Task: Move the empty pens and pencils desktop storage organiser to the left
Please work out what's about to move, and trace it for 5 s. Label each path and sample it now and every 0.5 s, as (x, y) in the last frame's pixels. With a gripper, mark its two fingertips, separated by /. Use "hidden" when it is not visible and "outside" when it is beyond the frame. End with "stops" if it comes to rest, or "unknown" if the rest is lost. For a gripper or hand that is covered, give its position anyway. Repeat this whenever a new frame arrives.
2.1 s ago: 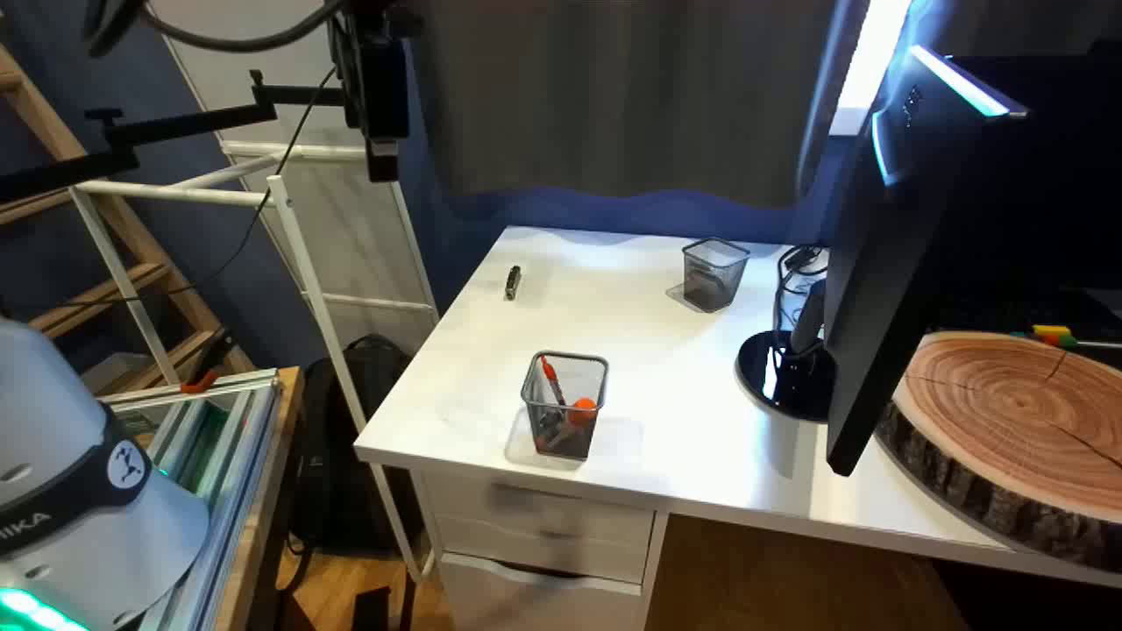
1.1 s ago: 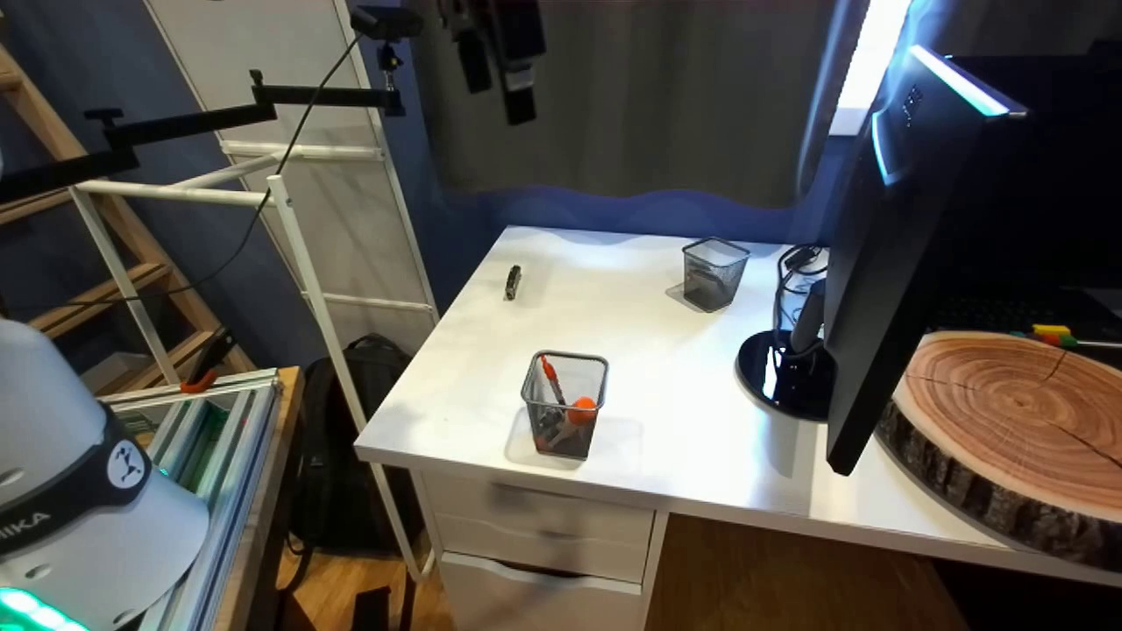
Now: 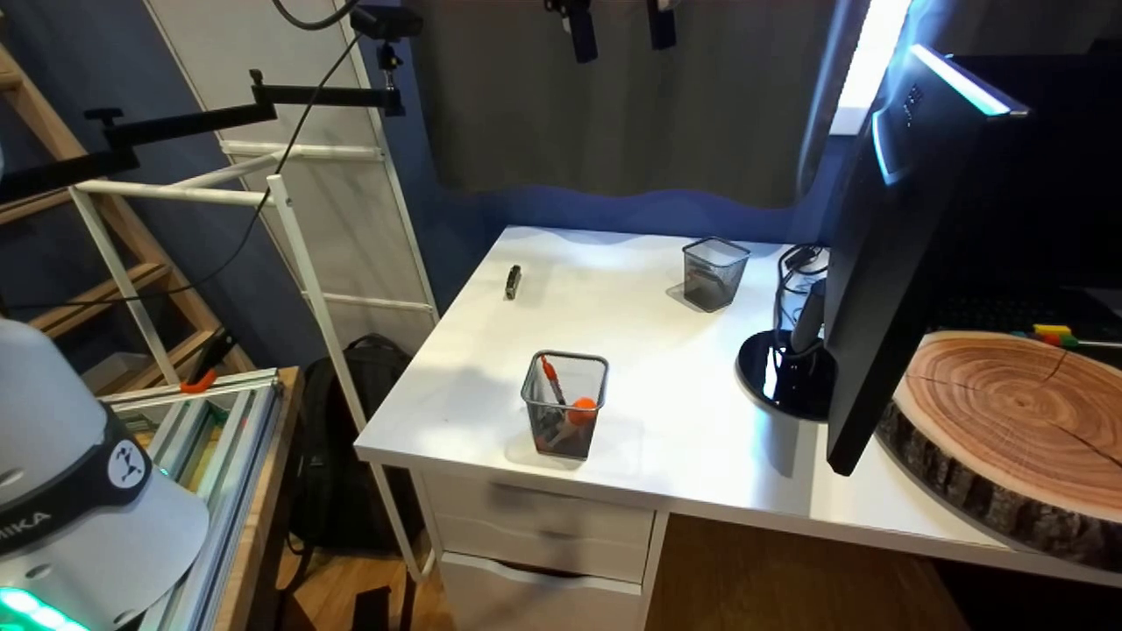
gripper: (668, 47)/(597, 61) (663, 61)/(590, 71) (706, 154)/(615, 144) (831, 123)/(731, 127) (853, 117)/(754, 124) (851, 107)/(756, 114) (791, 135)/(722, 127) (752, 212)/(700, 192) (754, 222)/(705, 199) (757, 252)/(719, 229) (762, 273)/(720, 251)

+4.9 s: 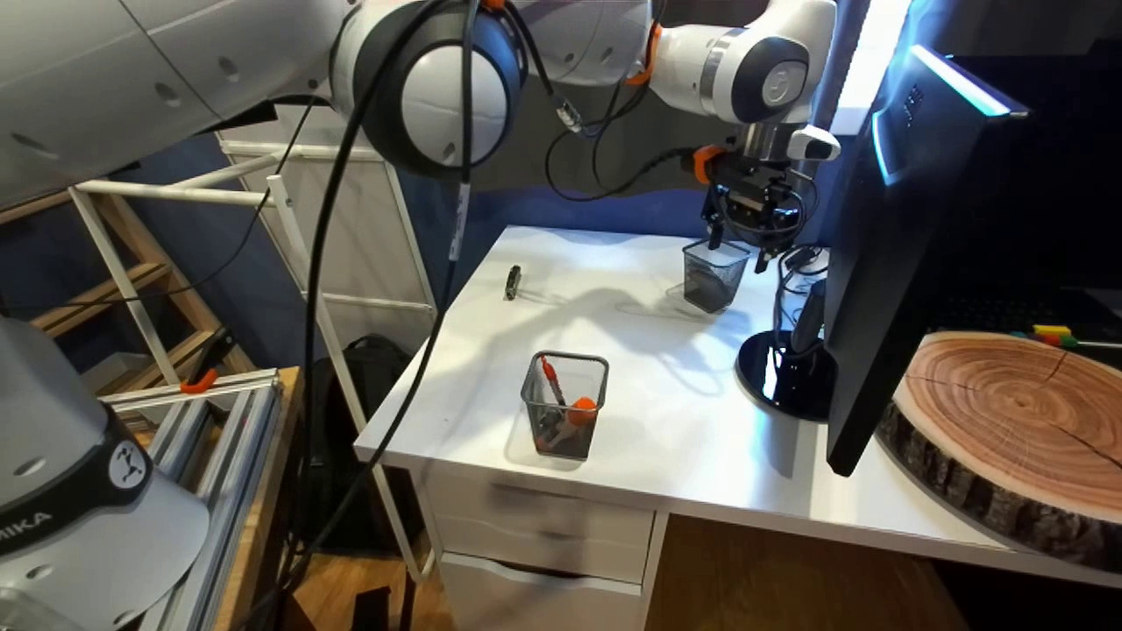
empty mesh pen holder: (713, 275) (713, 275) (713, 275) (714, 275) (715, 275) (716, 275) (695, 267) (652, 252) (613, 235) (593, 236) (568, 231)
gripper: (761, 272)/(719, 251) (769, 267)/(726, 247) (787, 262)/(741, 248) (784, 256)/(738, 241) (769, 262)/(727, 244) (761, 279)/(740, 269) (743, 270)/(740, 269) (671, 232)/(668, 231) (645, 220)/(642, 219) (615, 218)/(612, 217) (593, 211)/(590, 210)

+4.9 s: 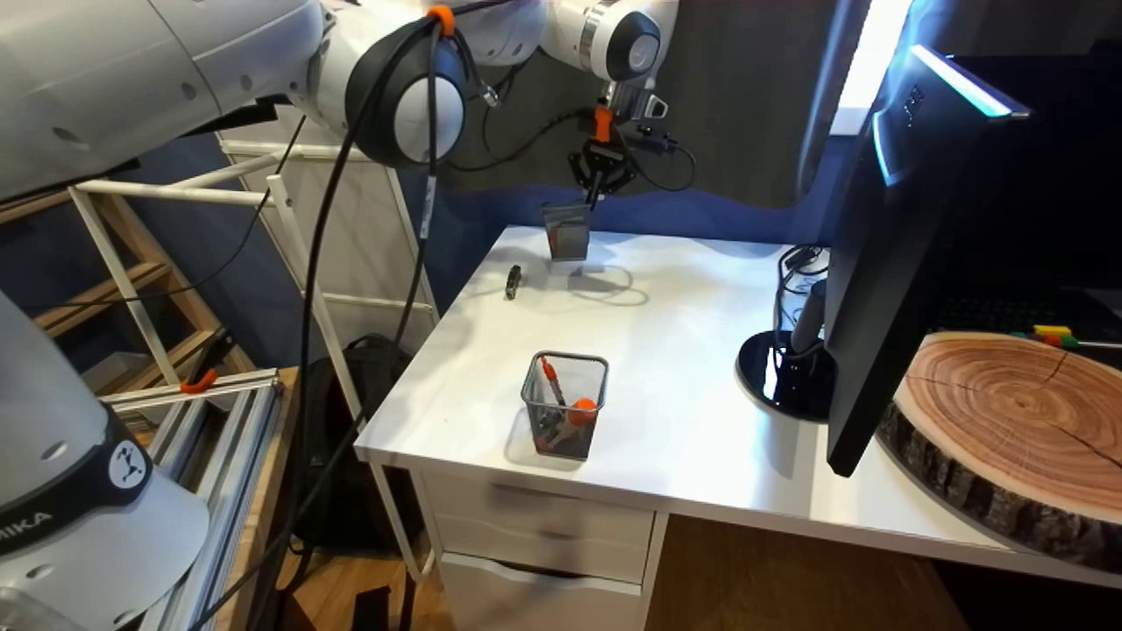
empty mesh pen holder: (566, 231) (577, 230) (554, 210) (541, 213) (541, 209) (524, 203) (509, 209) (511, 227) (515, 236) (520, 238) (532, 227)
gripper: (594, 210)/(591, 209) (602, 213)/(598, 212) (575, 196)/(573, 195) (556, 198)/(554, 197) (560, 201)/(557, 200) (554, 188)/(551, 187) (527, 198)/(525, 197) (530, 210)/(527, 209) (542, 222)/(539, 220) (544, 221)/(541, 220) (556, 213)/(553, 212)

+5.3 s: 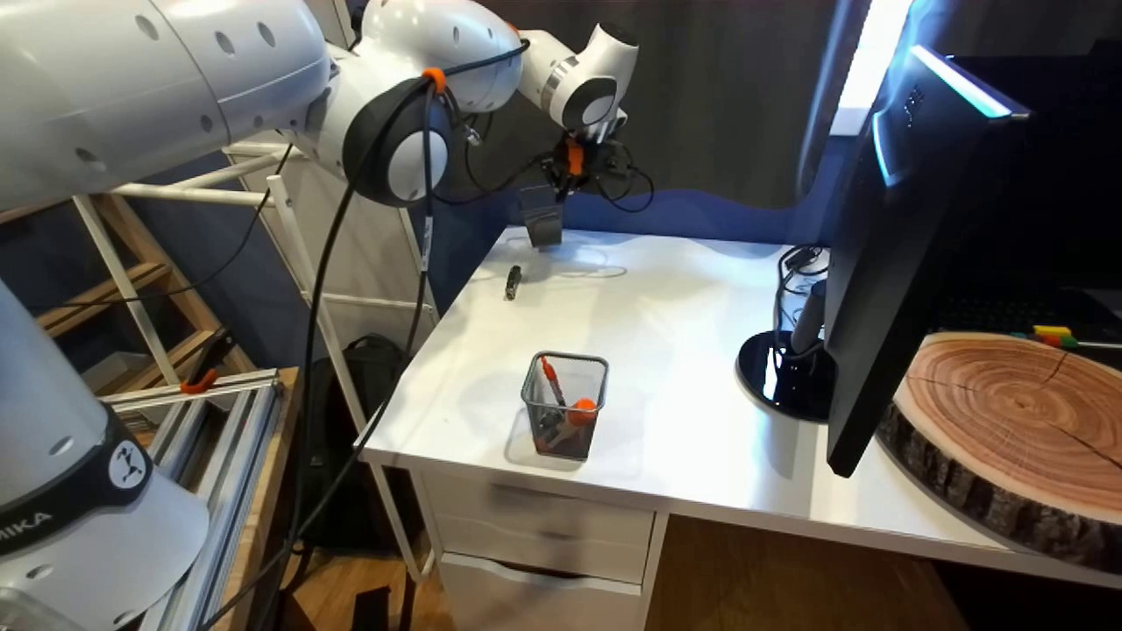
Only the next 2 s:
empty mesh pen holder: (542, 216) (529, 214) (515, 224) (508, 232) (507, 233)
gripper: (564, 201)/(561, 201) (551, 202)/(548, 201) (539, 217)/(537, 216) (539, 224)/(528, 218) (556, 215)/(526, 198)

